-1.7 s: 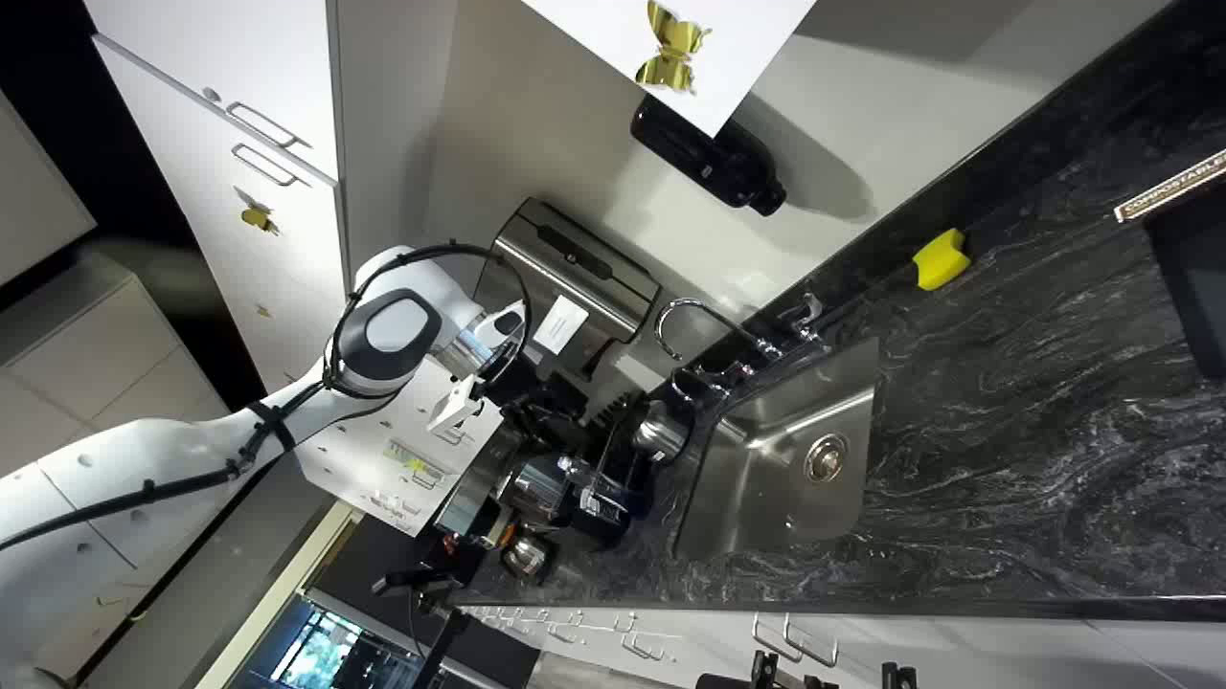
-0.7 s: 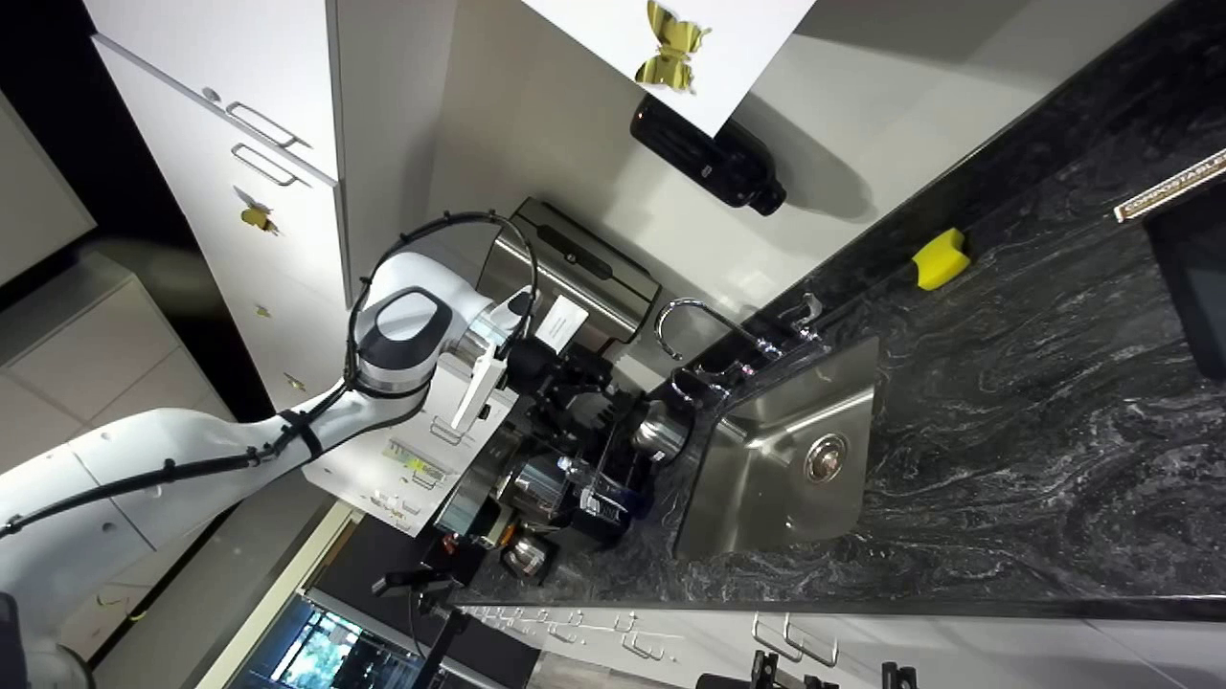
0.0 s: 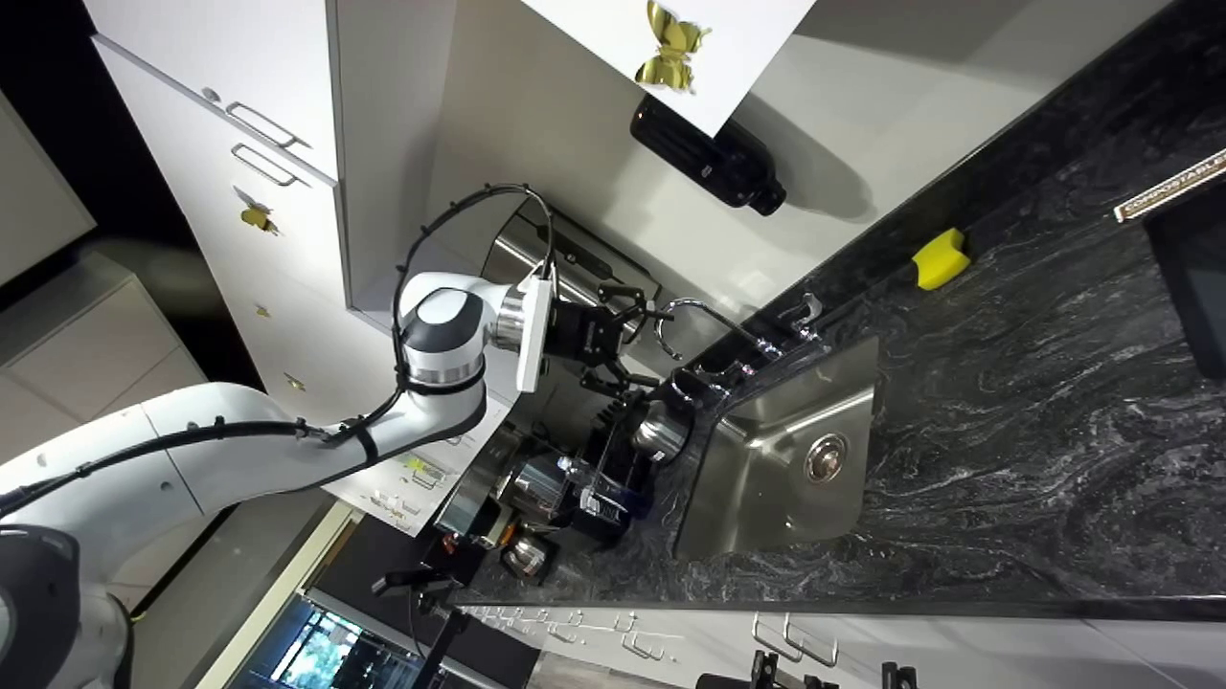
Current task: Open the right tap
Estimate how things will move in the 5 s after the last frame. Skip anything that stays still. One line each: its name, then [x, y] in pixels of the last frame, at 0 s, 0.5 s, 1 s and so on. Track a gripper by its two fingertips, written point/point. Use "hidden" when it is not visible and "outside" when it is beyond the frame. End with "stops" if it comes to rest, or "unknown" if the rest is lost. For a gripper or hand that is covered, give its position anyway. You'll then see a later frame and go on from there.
gripper: [670, 317]/[657, 378] [671, 307]/[661, 369] [681, 279]/[686, 336] [695, 289]/[708, 337] [700, 301]/[711, 348] [711, 300]/[719, 348] [734, 288]/[743, 332] [768, 287]/[776, 329] [768, 291]/[776, 332] [765, 287]/[776, 327] [770, 285]/[785, 321]

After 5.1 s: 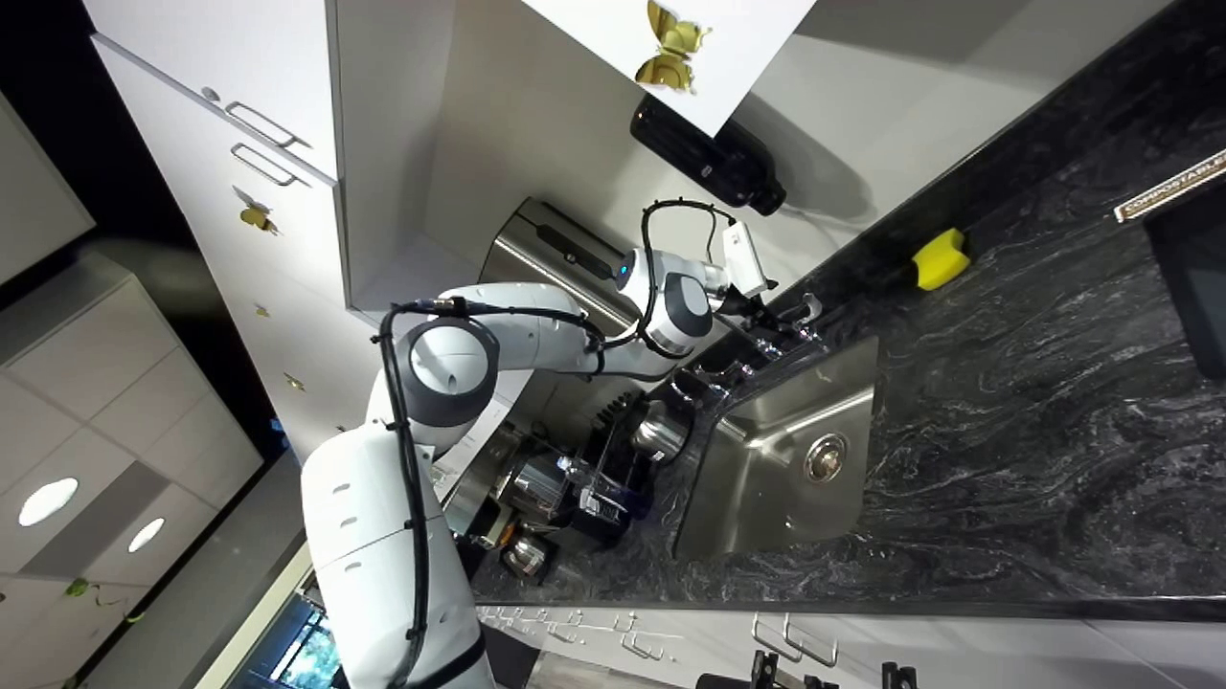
gripper: [771, 285]/[786, 321] [779, 287]/[794, 323] [789, 294]/[802, 329] [799, 298]/[811, 333] [808, 301]/[816, 328] [809, 303]/[811, 311] [809, 303]/[810, 310] [808, 305]/[809, 312] [804, 314]/[804, 321] stops

